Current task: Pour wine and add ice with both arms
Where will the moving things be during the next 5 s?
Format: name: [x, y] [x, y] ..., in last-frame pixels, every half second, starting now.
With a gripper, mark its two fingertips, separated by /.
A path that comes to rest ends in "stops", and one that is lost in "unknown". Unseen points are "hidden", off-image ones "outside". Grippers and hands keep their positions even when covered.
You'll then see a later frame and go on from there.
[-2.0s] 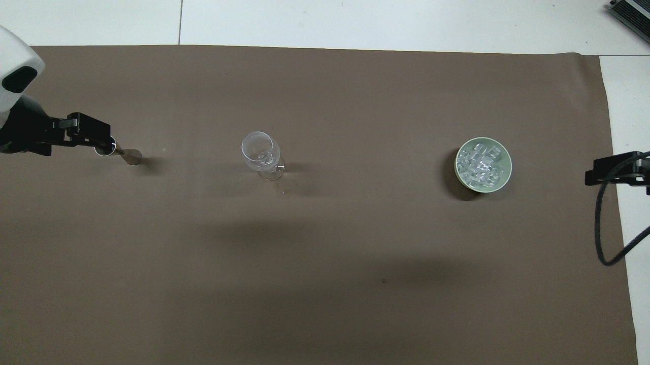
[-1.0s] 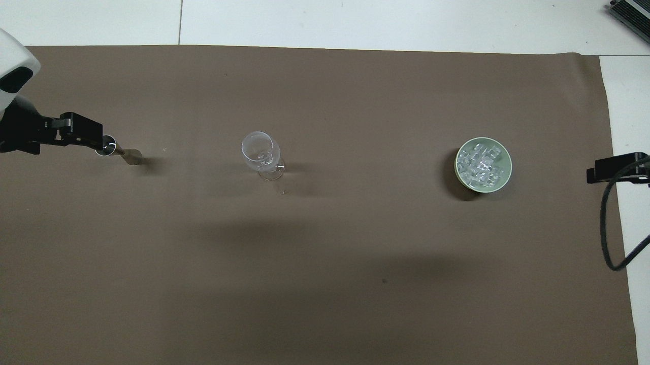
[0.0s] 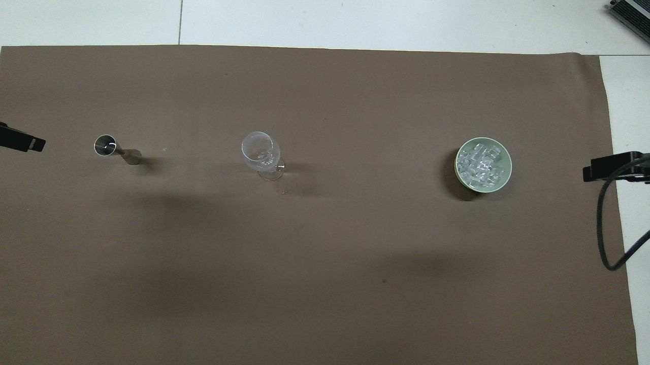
robot's left gripper: [39, 145]/outside [43, 158]/[27, 134] [56, 159]/[49, 129] [83, 171]/[82, 140] [110, 172]/[111, 140] [109, 171]/[108, 138] [118, 168]/[118, 136] [121, 164]/[120, 140] [122, 159]/[122, 145] stops

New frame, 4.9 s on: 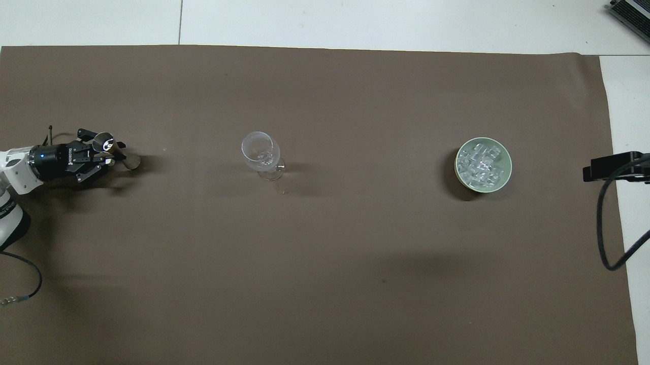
steel jigger: [117, 151] [126, 133] [159, 127] [207, 136] [219, 133] [219, 127] [223, 125] [222, 126] [222, 129] [224, 130] [227, 133]
robot's left gripper: [121, 157]/[121, 147] [132, 138]/[132, 127] [166, 135]/[167, 122] [216, 146]/[218, 135] [225, 142]/[228, 130] [225, 134]/[227, 123] [228, 135]/[229, 123] [227, 136]/[228, 124] [224, 139]/[226, 127] [229, 139]/[230, 128] [229, 143]/[230, 132]

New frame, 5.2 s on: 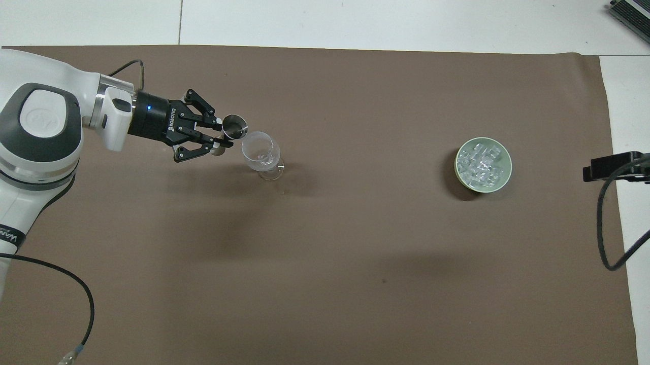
robot's left gripper: [231, 143]/[232, 132] [230, 145]/[231, 134] [230, 147]/[231, 136] [226, 148]/[226, 137] [227, 149]/[228, 138] [227, 147]/[227, 136] [228, 150]/[228, 139] [226, 148]/[226, 137] [226, 148]/[226, 137] [220, 148]/[219, 137] [225, 150]/[225, 139]

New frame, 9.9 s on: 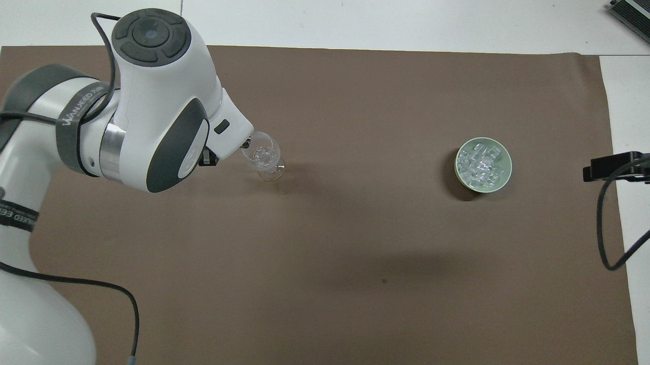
steel jigger: [231, 139] [229, 138] [232, 138] [231, 138] [230, 138] [233, 139] [235, 140] [237, 141] [229, 138] [163, 123] [116, 140]
robot's left gripper: [217, 148]/[217, 137] [216, 145]/[216, 134] [217, 146]/[218, 135] [214, 144]/[214, 132] [215, 143]/[215, 132] [213, 142]/[213, 131] [211, 141]/[212, 129] [210, 139]/[211, 127] [211, 138]/[212, 127] [154, 134]/[154, 124] [118, 148]/[119, 138]

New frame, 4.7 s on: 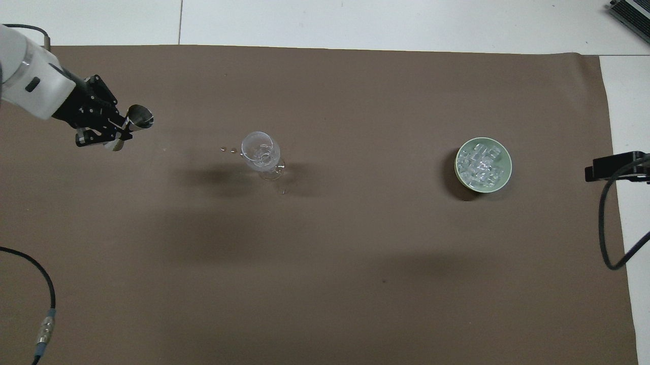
steel jigger: [130, 126] [106, 150] [86, 159] [70, 167] [76, 172] [78, 176] stops
robot's left gripper: [129, 137]/[129, 127] [111, 160]/[113, 151] [89, 171]/[91, 162] [78, 174]/[79, 165] [83, 180]/[84, 171] [87, 184]/[88, 175] [85, 184]/[86, 176] [84, 187]/[86, 173] [78, 190]/[81, 171] [57, 202]/[60, 178] [18, 188]/[22, 164]
robot's right gripper: [647, 177]/[589, 174] [649, 170]/[593, 168] [570, 148]/[523, 152] [535, 148]/[494, 156] [517, 153]/[480, 162] [506, 166]/[475, 174] [503, 167]/[475, 174] [499, 163]/[472, 171] [496, 159]/[471, 167] [493, 159]/[470, 166] [491, 160]/[472, 165]

